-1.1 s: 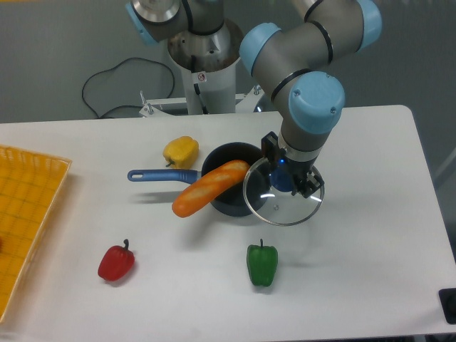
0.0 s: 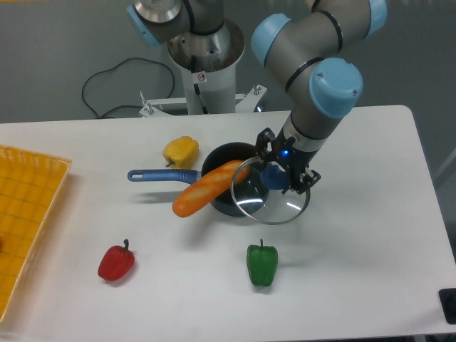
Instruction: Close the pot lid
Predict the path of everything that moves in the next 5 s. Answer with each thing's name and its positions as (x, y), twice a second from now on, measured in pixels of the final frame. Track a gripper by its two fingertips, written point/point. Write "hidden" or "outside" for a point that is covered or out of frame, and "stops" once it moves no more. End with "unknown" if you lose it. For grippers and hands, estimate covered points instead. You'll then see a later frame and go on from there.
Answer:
glass lid with blue knob: (271, 190) (250, 182) (230, 173) (222, 167) (222, 167) (221, 167) (222, 167) (224, 169) (226, 169) (228, 168) (232, 169)
gripper: (280, 187)/(269, 177) (256, 179)/(246, 169) (237, 169)/(228, 159) (231, 163)/(222, 153) (232, 165)/(223, 154) (230, 165)/(222, 155) (231, 166)/(222, 155) (233, 167)/(224, 157) (235, 167)/(227, 156) (236, 168)/(227, 155) (245, 167)/(234, 151)

